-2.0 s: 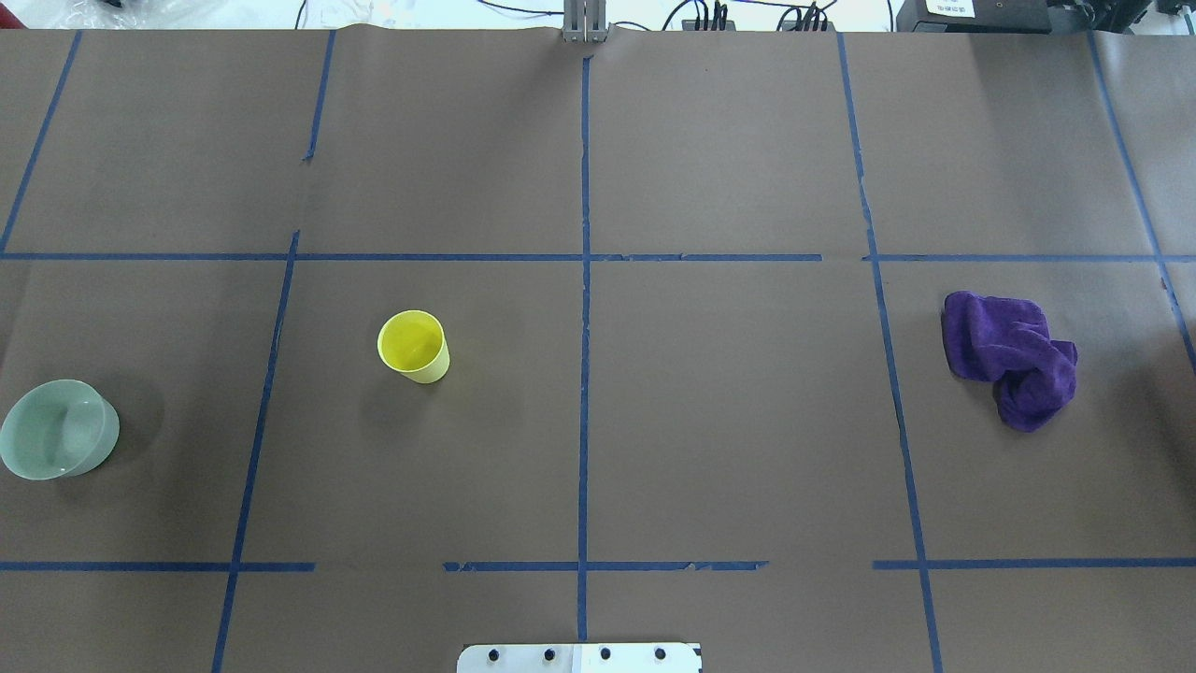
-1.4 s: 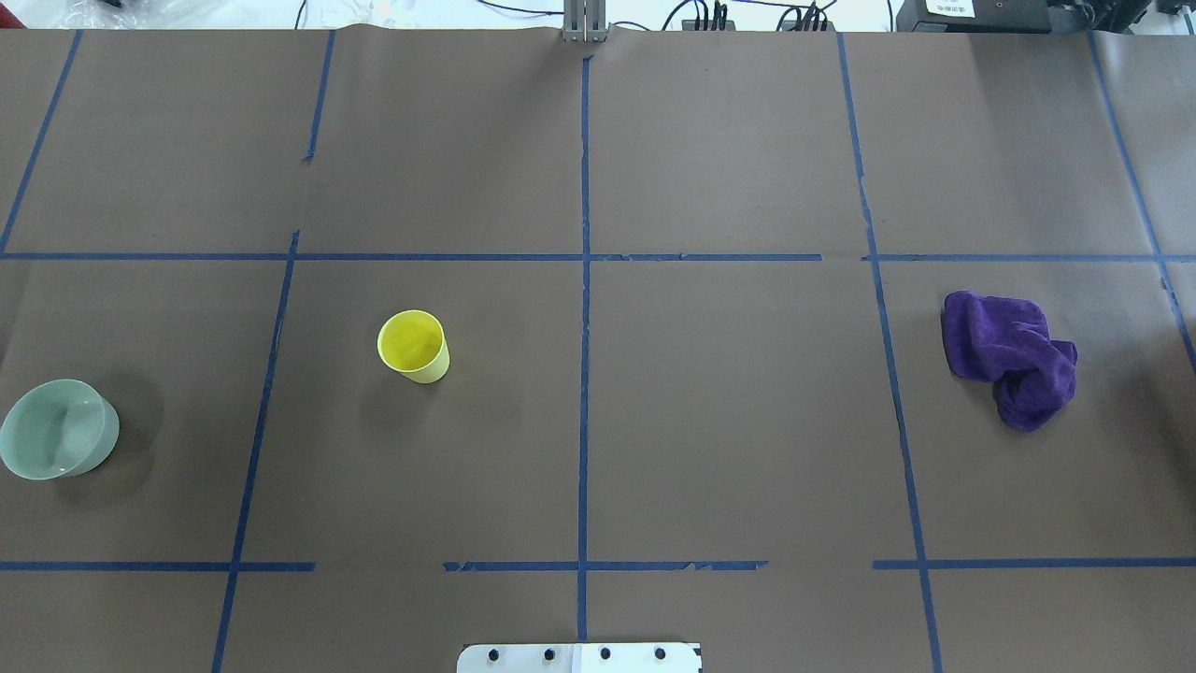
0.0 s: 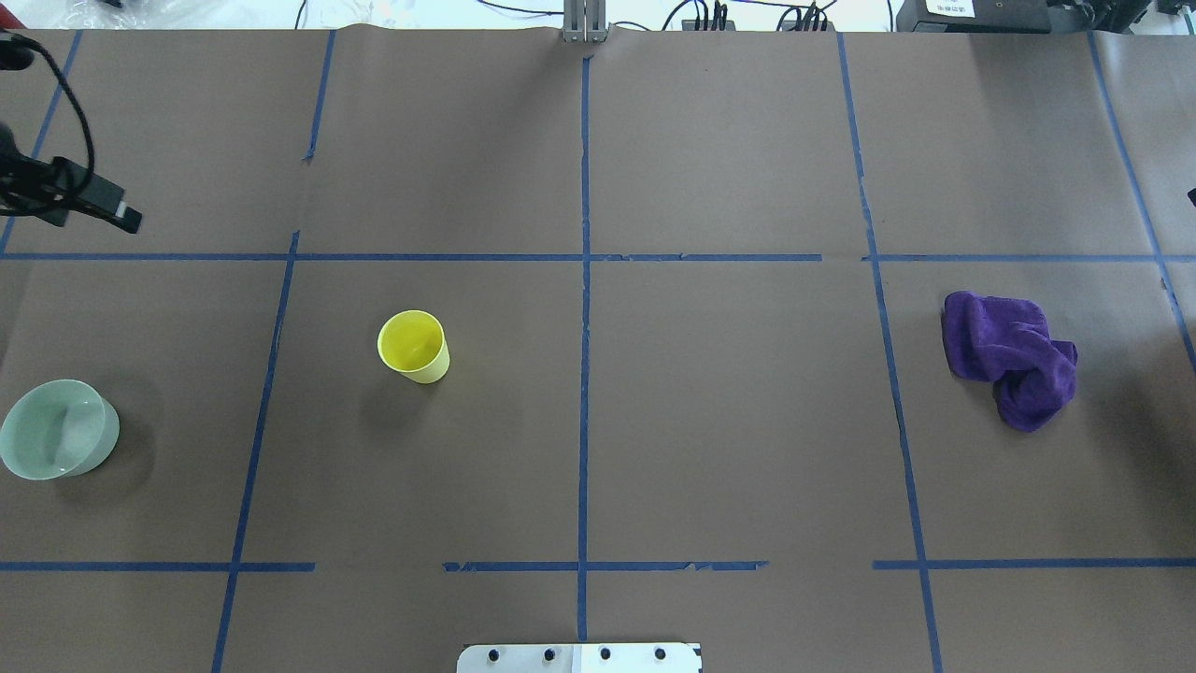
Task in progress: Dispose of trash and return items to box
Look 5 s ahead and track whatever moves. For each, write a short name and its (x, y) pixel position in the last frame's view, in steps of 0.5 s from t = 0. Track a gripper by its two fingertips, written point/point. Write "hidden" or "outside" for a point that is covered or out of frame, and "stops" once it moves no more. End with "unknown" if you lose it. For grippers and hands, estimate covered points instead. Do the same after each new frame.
yellow cup: (415, 346) (415, 346) (415, 346) (415, 346) (415, 346) (415, 346) (412, 341) (364, 271) (219, 211) hidden hidden
robot's left gripper: (67, 217)/(134, 225) (288, 310)/(360, 304) (341, 364)/(412, 359) (345, 367)/(415, 363) (348, 365)/(415, 362) (360, 359)/(421, 356) (386, 359)/(406, 358) (363, 299)/(365, 299) (98, 214)/(101, 215) outside outside
robot's right gripper: outside outside outside (1194, 207)/outside (1192, 208)/outside (1191, 209)/outside (1191, 210)/outside (1187, 212)/outside (1181, 213)/outside stops

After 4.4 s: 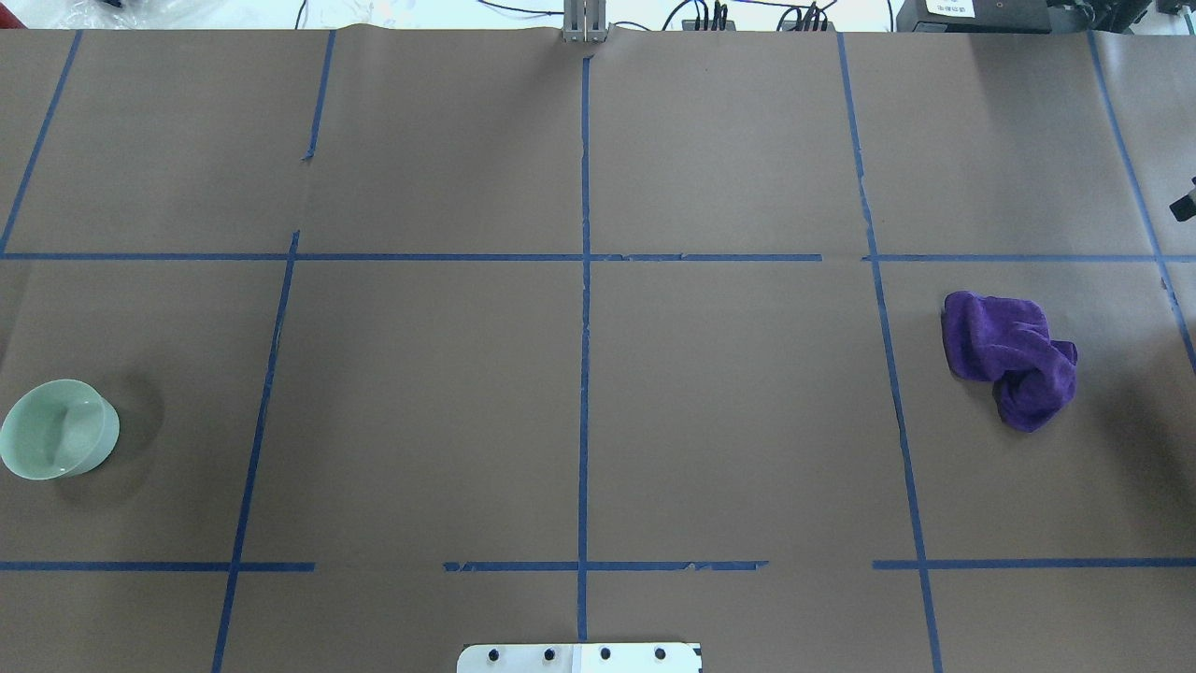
robot's right gripper: (1180, 212)/outside (1176, 212)/outside (1172, 215)/outside (1166, 219)/outside (1163, 220)/outside (1162, 221)/outside (1138, 227)/outside (1089, 291)/(1156, 293) (1023, 328)/(1090, 330) (1016, 350)/(1060, 353) (1050, 334)/(1053, 334)

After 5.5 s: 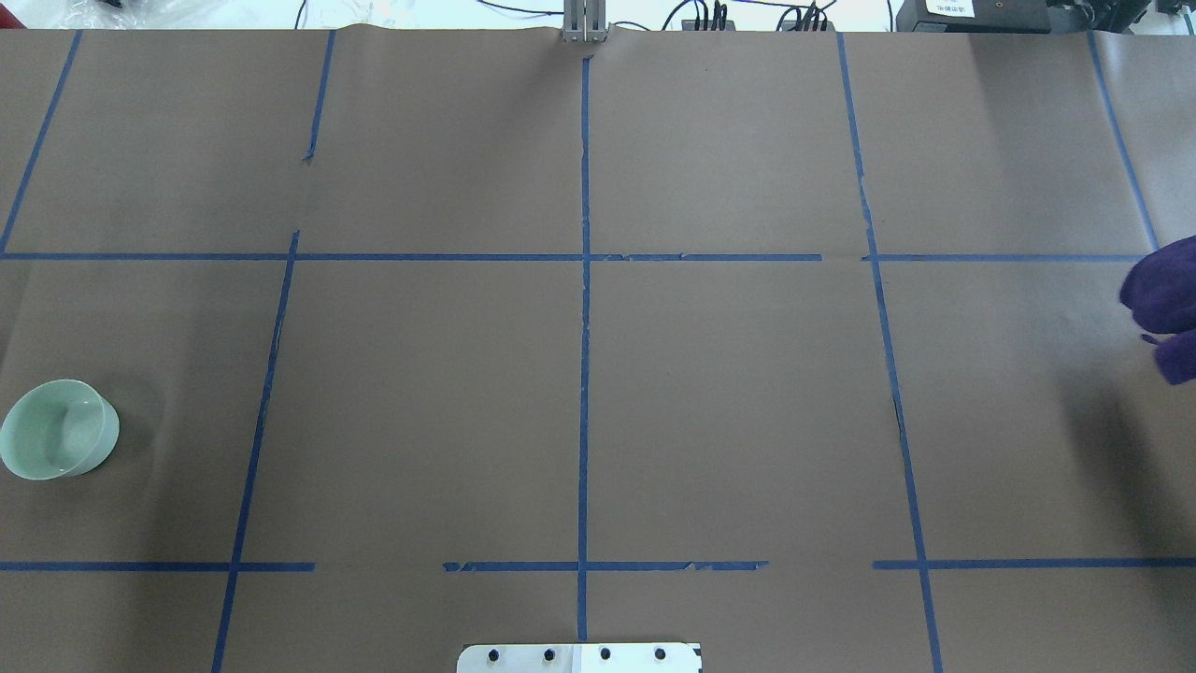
robot's left gripper: outside outside outside outside/(20, 368) outside/(26, 429) outside/(34, 453) (17, 449)/(42, 455) (38, 442)/(40, 442) outside outside outside

